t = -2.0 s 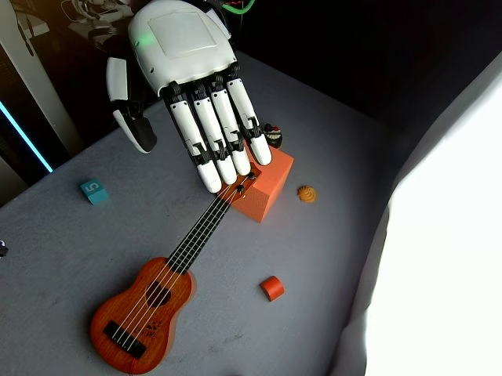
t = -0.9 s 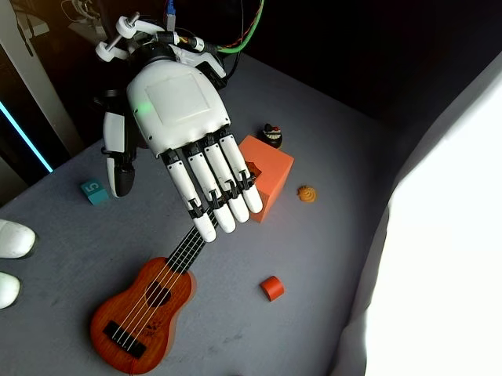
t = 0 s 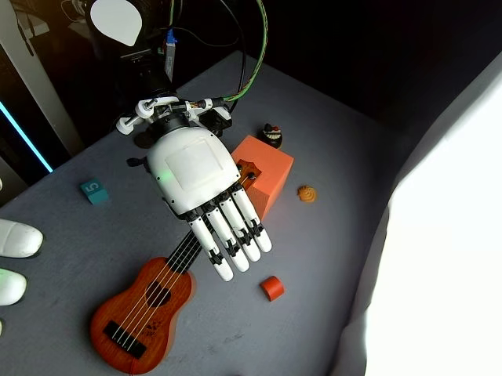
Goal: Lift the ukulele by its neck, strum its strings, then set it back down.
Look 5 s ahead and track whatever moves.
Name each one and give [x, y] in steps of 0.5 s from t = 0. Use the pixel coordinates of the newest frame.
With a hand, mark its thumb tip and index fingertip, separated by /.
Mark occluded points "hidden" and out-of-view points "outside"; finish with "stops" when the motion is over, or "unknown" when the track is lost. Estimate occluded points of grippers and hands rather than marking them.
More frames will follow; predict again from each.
brown toy ukulele: [169, 273] [169, 273] [169, 273] [163, 266] [156, 259] [150, 251] [149, 239] [148, 227] [146, 217] [140, 214] [134, 211]
left robot hand: [0, 186]/[42, 240] [0, 180]/[43, 238] [0, 181]/[45, 234] [0, 183]/[44, 234] [0, 184]/[43, 233] [2, 186]/[47, 234] [10, 189]/[69, 240] [18, 191]/[92, 247] [24, 192]/[110, 249] [24, 186]/[109, 233] [23, 181]/[108, 218]
right robot hand: [188, 218]/[228, 280] [195, 225]/[225, 285] [191, 233]/[223, 294] [189, 230]/[211, 277] [186, 227]/[199, 261] [184, 222]/[189, 245] [184, 208]/[188, 235] [183, 193]/[187, 224] [182, 181]/[186, 215] [178, 178]/[182, 213] [175, 175]/[179, 210]

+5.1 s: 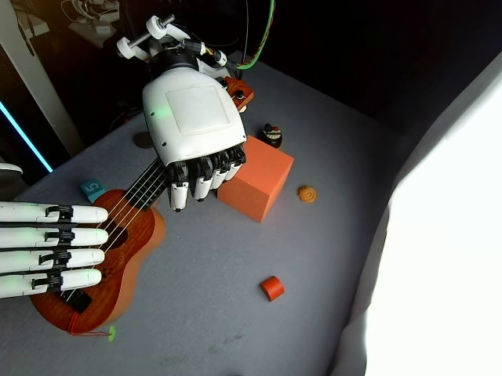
brown toy ukulele: [133, 211] [130, 209] [122, 210] [113, 208] [106, 218] [112, 224] [119, 231] [118, 237] [115, 242] [117, 244] [132, 236]
left robot hand: [23, 179]/[108, 215] [10, 146]/[100, 177] [0, 141]/[82, 204] [0, 219]/[73, 292] [5, 204]/[82, 272] [7, 201]/[83, 266] [8, 197]/[84, 260] [8, 196]/[84, 257] stops
right robot hand: [174, 174]/[178, 210] [173, 174]/[177, 210] [165, 173]/[170, 209] [151, 179]/[155, 210] [137, 188]/[142, 219] [140, 195]/[151, 224] [143, 203]/[159, 229] [130, 213]/[164, 244] [114, 224]/[168, 263] [103, 230]/[175, 275] [118, 222]/[192, 269]

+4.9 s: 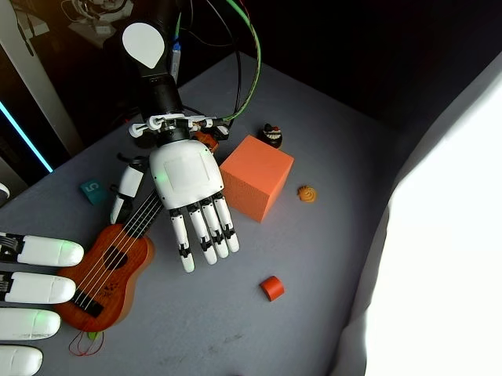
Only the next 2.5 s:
brown toy ukulele: [131, 237] [136, 232] [146, 236] [151, 239] stops
right robot hand: [115, 223]/[190, 271] [127, 216]/[198, 260] [118, 216]/[192, 264] [105, 209]/[180, 264] [84, 189]/[163, 257] [87, 181]/[173, 246]

